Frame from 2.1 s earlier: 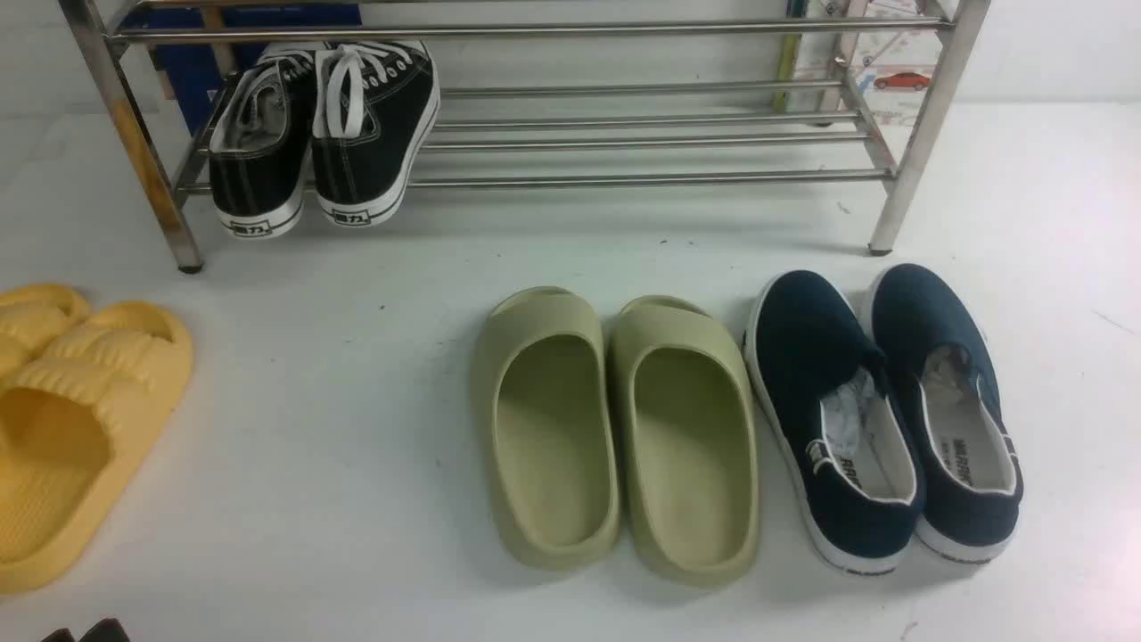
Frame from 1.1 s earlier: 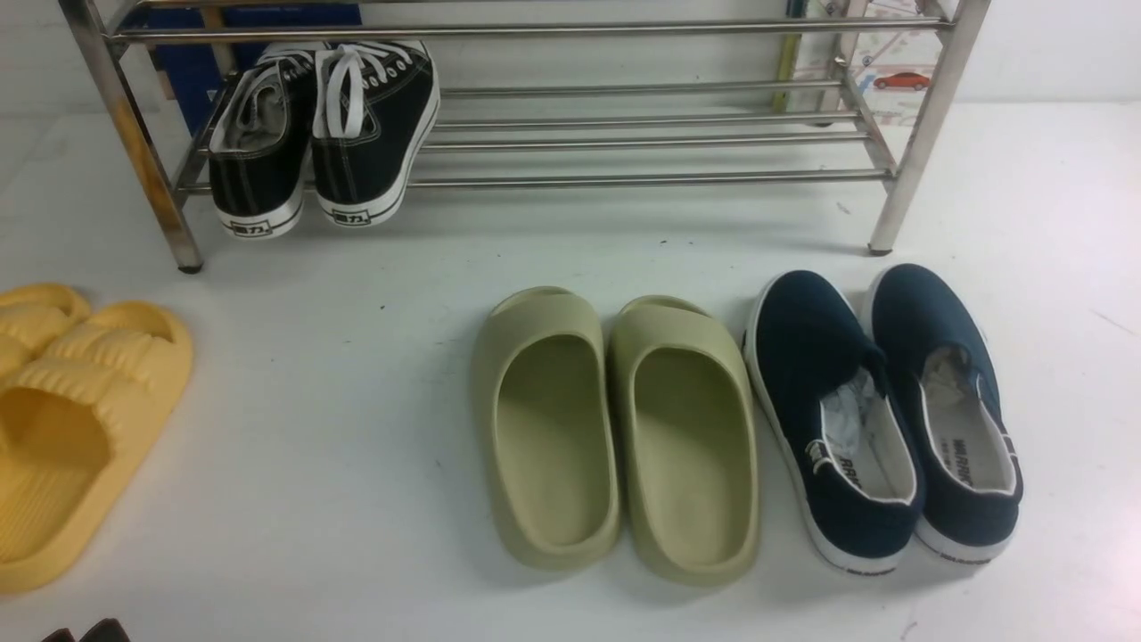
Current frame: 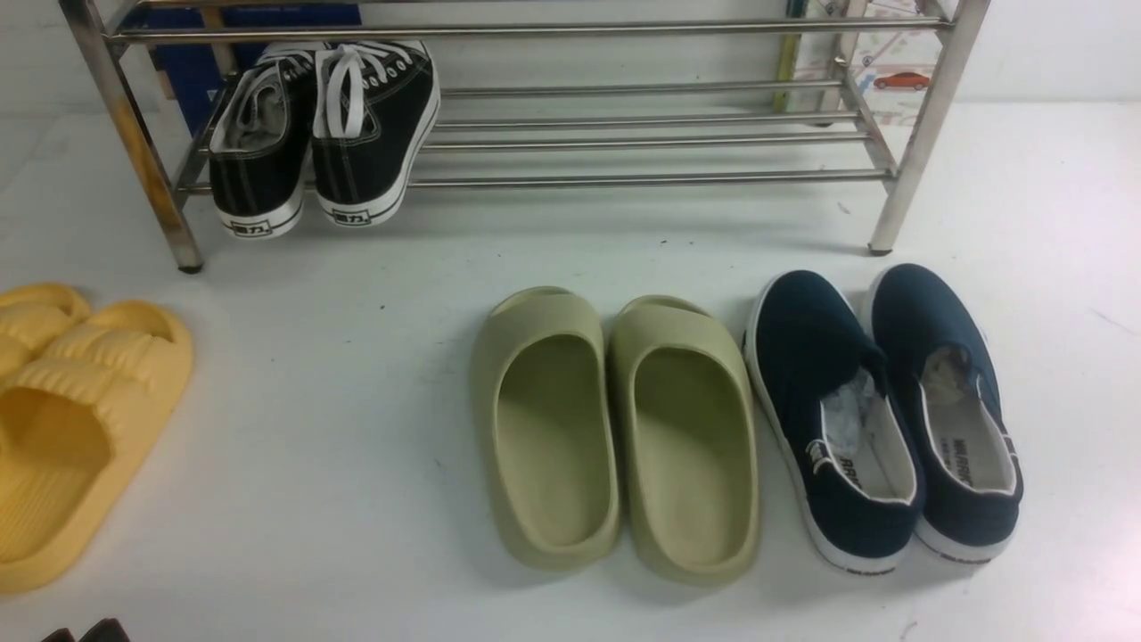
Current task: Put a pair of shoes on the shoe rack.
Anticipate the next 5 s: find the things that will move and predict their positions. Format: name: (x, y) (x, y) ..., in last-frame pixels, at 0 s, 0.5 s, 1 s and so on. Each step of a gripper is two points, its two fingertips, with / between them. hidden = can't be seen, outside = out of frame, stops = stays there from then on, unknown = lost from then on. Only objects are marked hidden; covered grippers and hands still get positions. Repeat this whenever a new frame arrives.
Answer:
navy slip-on shoe: (833, 421) (833, 421) (833, 421) (836, 421) (824, 278) (760, 207) (757, 205) (717, 188) (703, 171) stops
robot's right gripper: outside (984, 441)/(986, 439) (797, 495)/(847, 472) (800, 513)/(828, 502) (799, 349)/(805, 346) (730, 267)/(736, 265) (732, 264)/(738, 262) (690, 247)/(696, 246) (675, 225)/(682, 223) (676, 206)/(688, 205) (656, 174)/(685, 171)

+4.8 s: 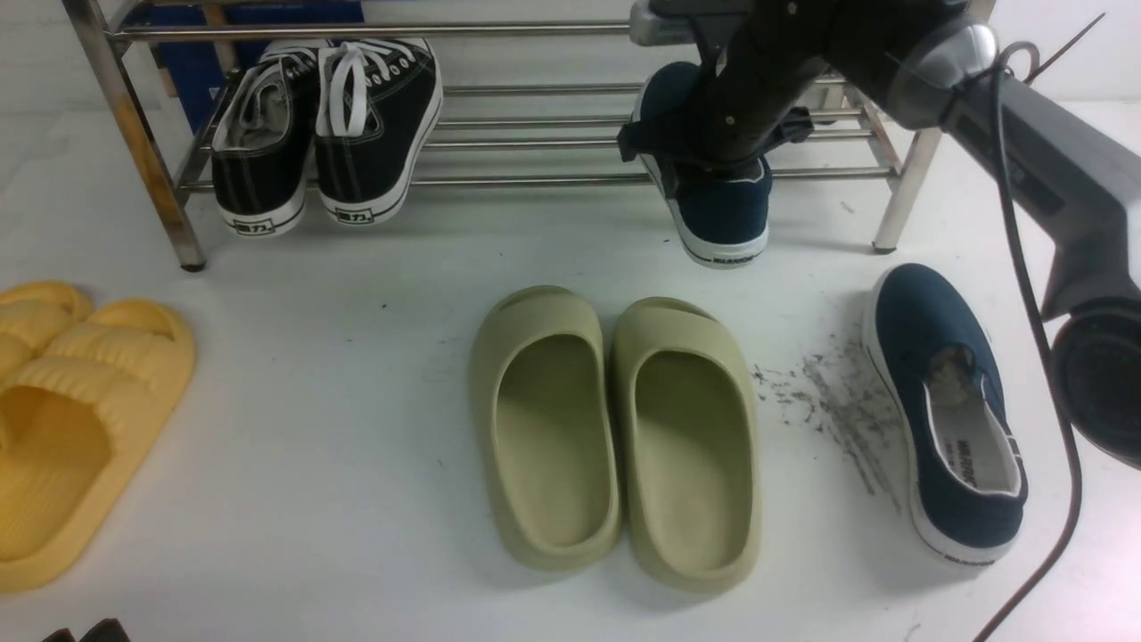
navy slip-on shoe: (704, 164) (703, 166) (701, 169) (701, 169) (701, 169) (705, 166) (703, 150) (696, 128) (693, 117) (695, 126) (697, 131)
robot's right gripper: (667, 188)/(687, 186) (652, 171)/(689, 167) (671, 149)/(711, 144) (690, 189)/(729, 180) (686, 266)/(716, 256) (686, 218)/(693, 216) (683, 196)/(689, 194) (682, 167)/(688, 164) (688, 145)/(695, 142) (669, 138)/(701, 125) (699, 108)/(725, 99)

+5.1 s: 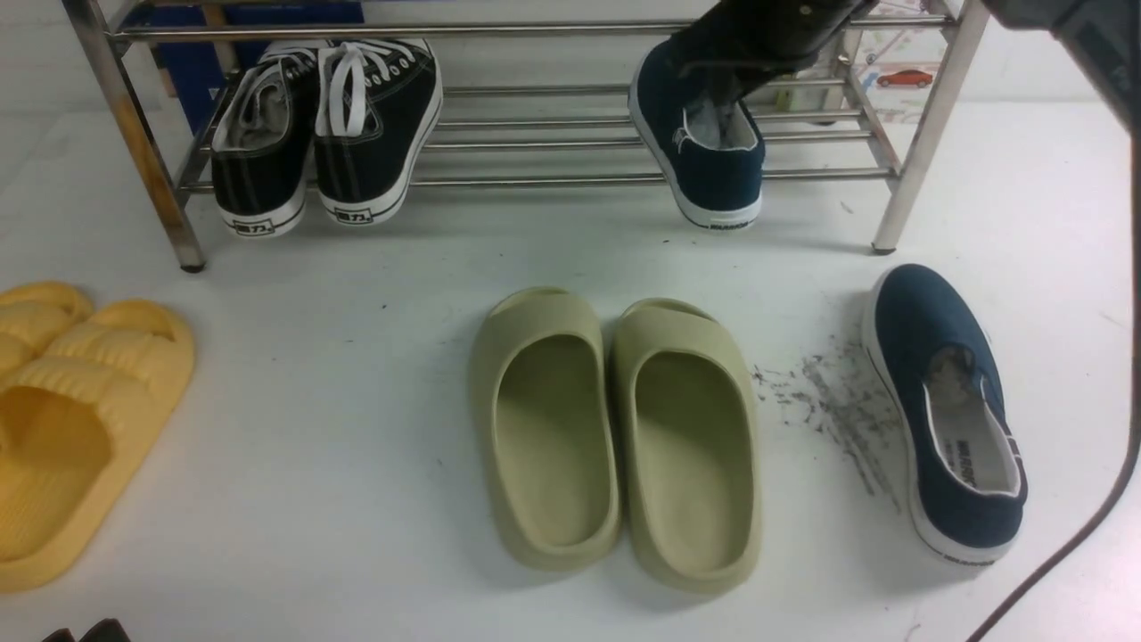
navy slip-on shoe: (945, 412) (945, 412) (945, 412) (945, 412) (945, 412) (945, 412) (945, 412) (943, 392) (932, 291) (871, 215) (848, 194)
robot's right gripper: (712, 101)/(725, 96) (743, 249)/(744, 249) (715, 214)/(715, 213) (719, 194)/(720, 193) (702, 187)/(735, 177) (752, 223)/(806, 203) (908, 458)/(965, 439) (909, 477)/(919, 474) (916, 351)/(920, 350) (846, 257)/(850, 256) (839, 241)/(844, 241)

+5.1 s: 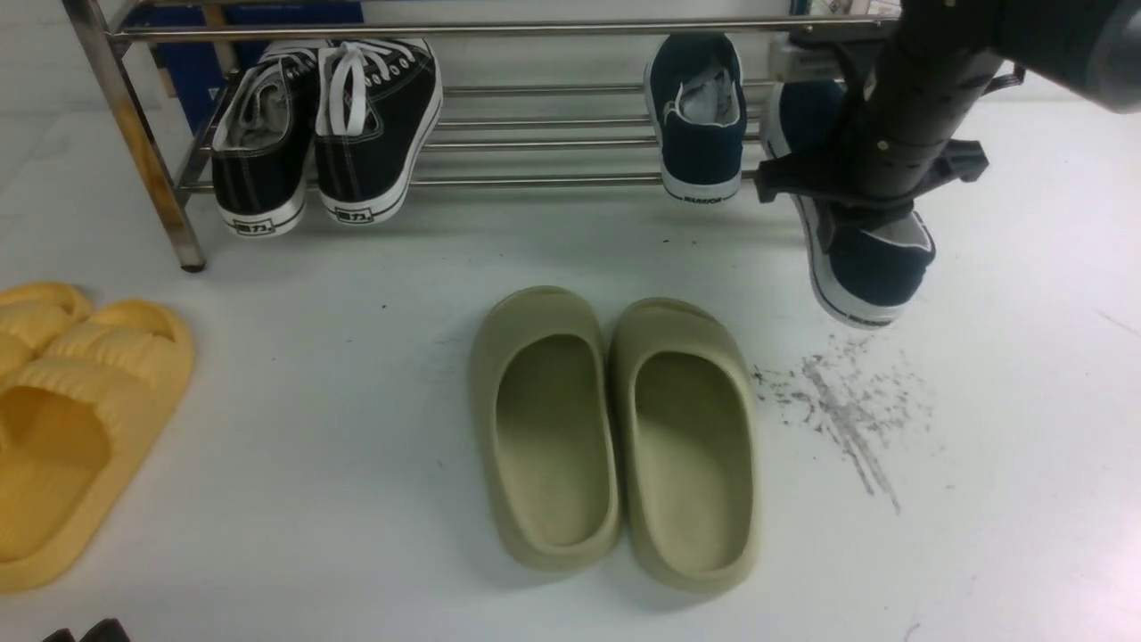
navy slip-on shoe: (845, 193) (836, 154) (825, 136) (816, 122) (808, 115) (802, 111) (799, 111) (799, 111) (797, 102) stops
robot's right gripper: (826, 238)/(830, 238) (807, 185)/(812, 184) (785, 185)/(790, 184) (776, 141)/(782, 141) (771, 130)/(778, 130) (755, 122)/(788, 121) (777, 132)/(829, 121) (801, 189)/(817, 185) (809, 205)/(820, 204) (792, 192)/(803, 192) (817, 166)/(836, 163)

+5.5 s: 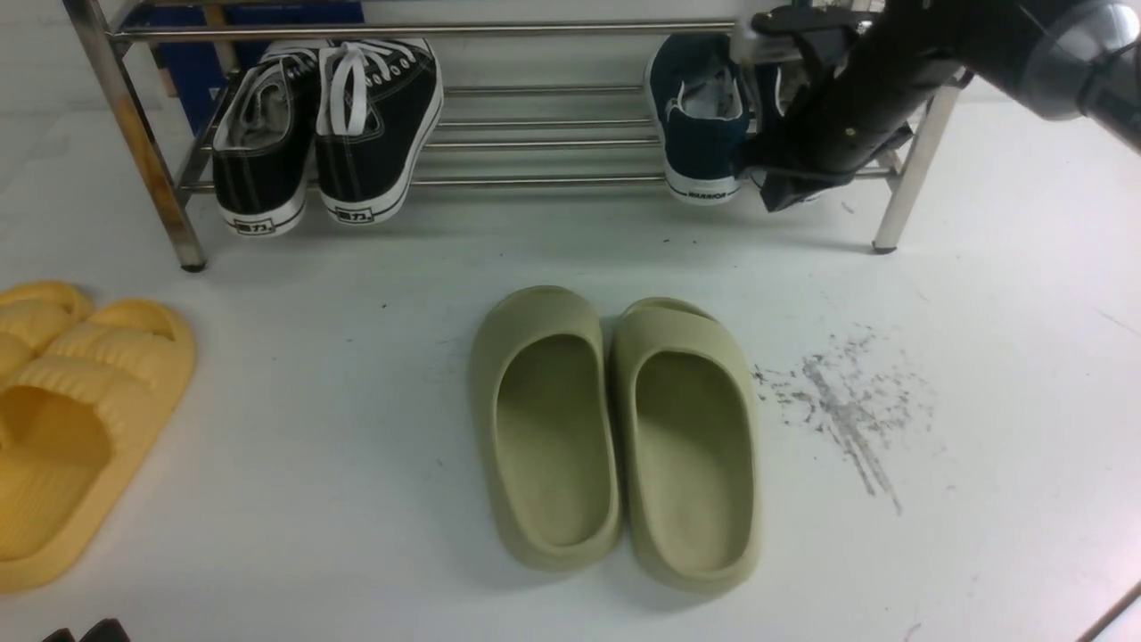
robot's right gripper: (771, 200)/(772, 200) (793, 186)/(795, 186) (830, 142)/(842, 139) (956, 141)/(975, 137) outside outside outside outside outside stops

